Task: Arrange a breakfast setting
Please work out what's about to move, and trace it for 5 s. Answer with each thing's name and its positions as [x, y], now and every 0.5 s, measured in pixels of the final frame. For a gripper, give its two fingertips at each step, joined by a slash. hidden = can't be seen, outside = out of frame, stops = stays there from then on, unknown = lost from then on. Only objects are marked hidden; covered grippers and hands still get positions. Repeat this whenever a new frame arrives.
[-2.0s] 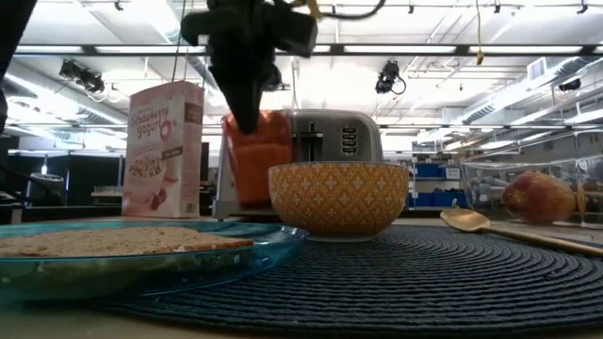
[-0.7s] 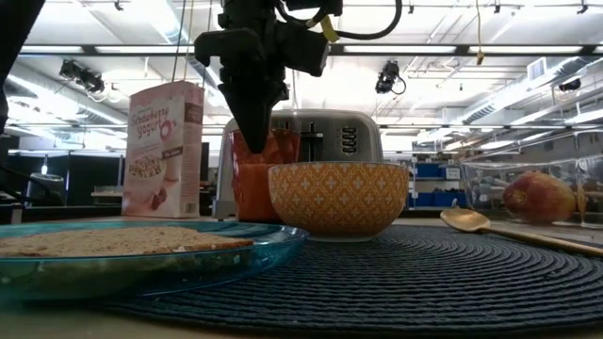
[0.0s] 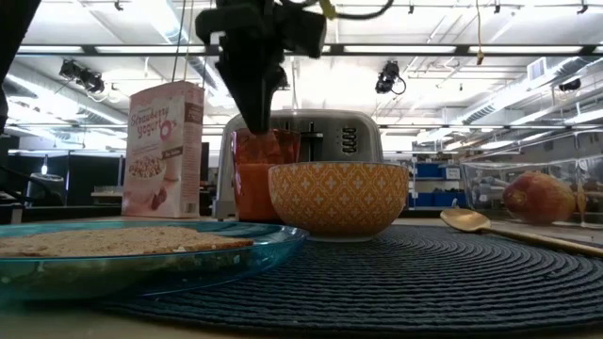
red faceted cup: [267, 175] [267, 175] [267, 175] [267, 175] [269, 174] [273, 174] [285, 171] [318, 172] [351, 172] [379, 173] [383, 176]
robot's left gripper: [260, 133]/[255, 130] [230, 47]/[224, 36] outside outside outside outside outside outside outside outside outside
robot's right gripper: outside outside [273, 5]/[261, 25] [259, 129]/[257, 133] [271, 149]/[268, 153] [270, 152]/[269, 154] [278, 148]/[278, 149] [321, 147]/[321, 148] [352, 154]/[353, 154] [350, 153]/[352, 153] [356, 163]/[358, 163]

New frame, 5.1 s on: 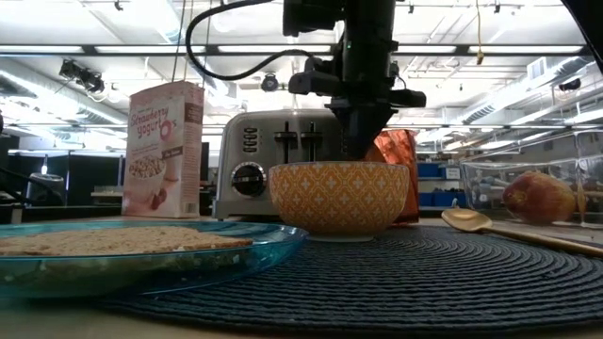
red and yellow apple: [539, 198] [539, 198] [539, 198] [539, 198] [539, 198] [539, 198] [539, 198] [541, 198] [543, 198] [546, 199] [547, 181]
robot's right gripper: [354, 163]/[358, 163] [354, 160]/[361, 160] [345, 104]/[362, 110] outside/[423, 7] [548, 47]/[525, 53] [560, 132]/[536, 135] [515, 166]/[495, 165] [519, 191]/[500, 190] [525, 209]/[506, 209] [519, 209]/[511, 209] [516, 208]/[514, 208]

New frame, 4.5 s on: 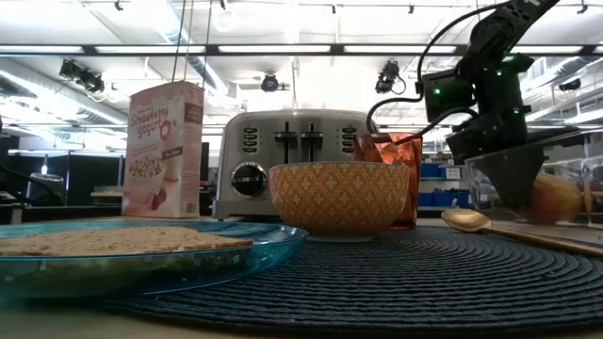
red and yellow apple: [546, 199] [547, 181] [548, 164] [551, 128] [517, 57] [401, 32] [280, 95] [247, 160] [240, 188] stops
robot's right gripper: [519, 209]/[511, 209] [516, 208]/[514, 208] [509, 170]/[508, 170] [525, 118]/[523, 118] [487, 30]/[486, 32] outside [258, 56]/[259, 58] [222, 132]/[223, 133] [214, 156]/[215, 157] [214, 156]/[217, 158] [214, 142]/[221, 147]

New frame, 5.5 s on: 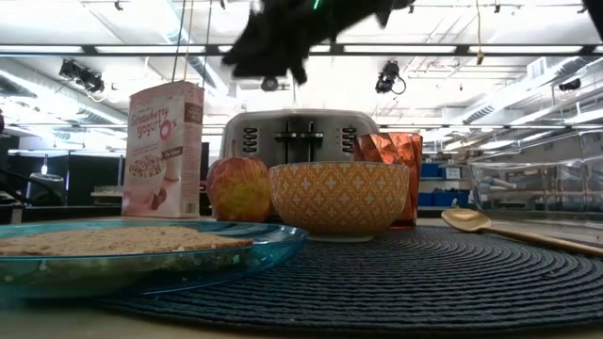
pink cereal box: [164, 151] [164, 151] [165, 151] [165, 151] [155, 136] [138, 109] [121, 83] [94, 49] [151, 14] [168, 14] [179, 13]
robot's left gripper: outside [187, 23]/[190, 17] [184, 76]/[179, 74] [182, 100]/[176, 98] [189, 108]/[188, 107] [176, 75]/[176, 75] [160, 18]/[160, 18] outside outside outside outside
robot's right gripper: [221, 70]/[231, 81] outside outside outside/[350, 2] [349, 9]/[350, 20] [349, 11]/[351, 23] outside/[345, 4] [321, 1]/[324, 31] [271, 7]/[281, 35] outside/[257, 35] outside/[234, 14]

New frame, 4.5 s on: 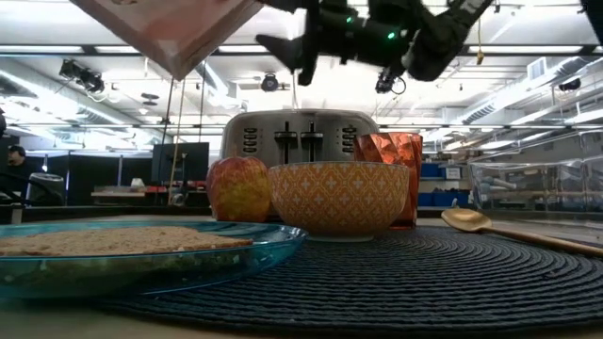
pink cereal box: [168, 14] [179, 13] [191, 12] [200, 11] hidden hidden hidden hidden hidden hidden hidden
robot's right gripper: outside/[257, 35] outside/[234, 14] outside outside outside outside outside outside outside outside outside

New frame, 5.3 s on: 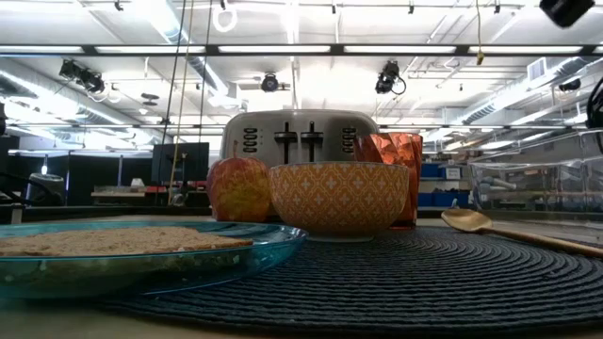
pink cereal box: hidden hidden [480, 30] [478, 38] [474, 46] [464, 50] [454, 55] [443, 59] [432, 58] [426, 58] [425, 59]
robot's left gripper: outside outside outside [284, 6]/outside [278, 25]/[287, 2] [268, 24]/[275, 1] [256, 28]/[261, 5] [250, 18]/outside [249, 19]/outside stops

